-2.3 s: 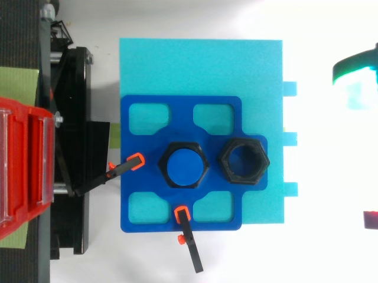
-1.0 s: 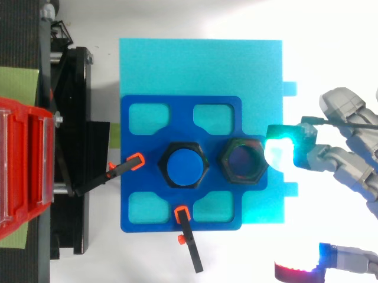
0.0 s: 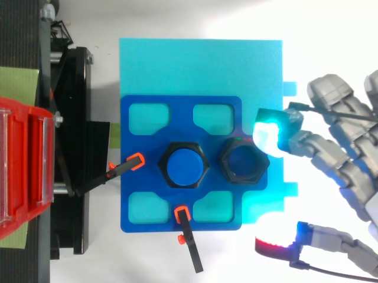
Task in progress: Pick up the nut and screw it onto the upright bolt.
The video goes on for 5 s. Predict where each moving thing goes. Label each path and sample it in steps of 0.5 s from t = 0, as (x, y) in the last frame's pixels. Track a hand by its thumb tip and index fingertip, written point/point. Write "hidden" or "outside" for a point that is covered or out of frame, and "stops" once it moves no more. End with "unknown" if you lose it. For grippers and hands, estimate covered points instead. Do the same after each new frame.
five-fingered robot hand: (270, 222)/(266, 147) (257, 212)/(253, 140) (256, 209)/(254, 133) (252, 214)/(253, 130) (250, 212)/(250, 127) (248, 207)/(249, 123) (249, 206)/(250, 121) (250, 205)/(252, 121) stops

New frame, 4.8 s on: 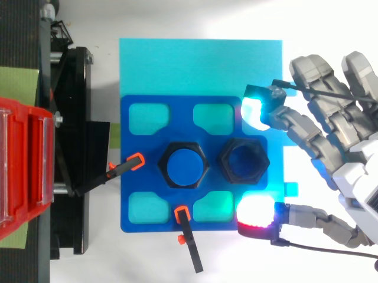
black hex nut: (244, 161) (244, 161) (244, 161) (244, 161) (245, 162) (241, 170) (269, 155) (297, 129) (242, 150) (196, 158) (188, 165)
five-fingered robot hand: (253, 202)/(253, 120) (251, 205)/(249, 124) (249, 203)/(246, 126) (246, 197)/(244, 128) (247, 193)/(248, 132) (246, 202)/(245, 140) (276, 190)/(273, 121) (308, 171)/(300, 87) (265, 193)/(238, 103) (218, 192)/(188, 118) (210, 197)/(179, 128)

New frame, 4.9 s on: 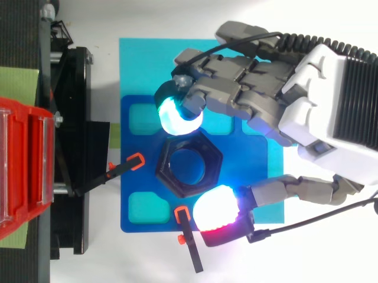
five-fingered robot hand: (211, 196)/(180, 126) (206, 199)/(177, 134) (207, 199)/(177, 134) (208, 197)/(178, 133) (209, 197)/(179, 133) (209, 196)/(177, 132) (205, 207)/(162, 134) (201, 219)/(147, 135) (198, 234)/(137, 144) (196, 260)/(139, 174) (185, 251)/(132, 177)

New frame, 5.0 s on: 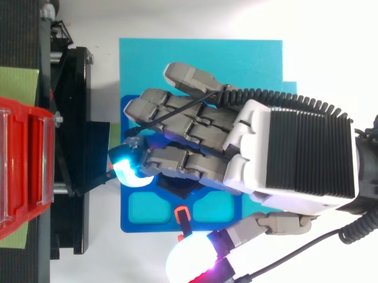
five-fingered robot hand: (185, 251)/(132, 177) (185, 235)/(141, 169) (187, 204)/(152, 150) (188, 166)/(180, 135) (190, 143)/(172, 98) (188, 141)/(123, 70) (190, 207)/(120, 146) (194, 236)/(139, 177) (198, 222)/(144, 168) (201, 187)/(164, 140) (204, 169)/(190, 132)

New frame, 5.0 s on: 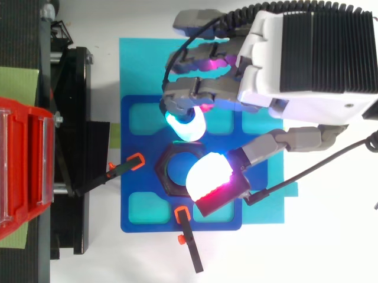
five-fingered robot hand: (204, 169)/(190, 132) (201, 163)/(146, 107) (197, 182)/(134, 123) (198, 196)/(141, 142) (202, 194)/(158, 145) (204, 178)/(176, 135) (206, 148)/(197, 115) (203, 141)/(139, 84) (202, 156)/(134, 100) (202, 178)/(141, 128) (202, 200)/(149, 157)

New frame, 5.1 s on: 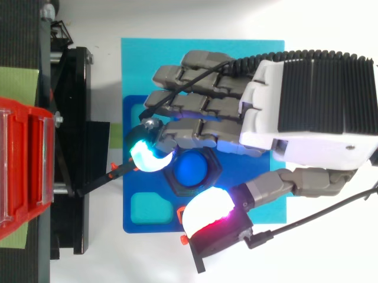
five-fingered robot hand: (202, 204)/(150, 162) (206, 182)/(170, 145) (211, 165)/(204, 138) (233, 131)/(218, 101) (226, 153)/(174, 109) (212, 186)/(145, 134) (194, 229)/(139, 179) (200, 218)/(143, 171) (206, 194)/(145, 150) (209, 169)/(147, 124) (212, 144)/(149, 98)

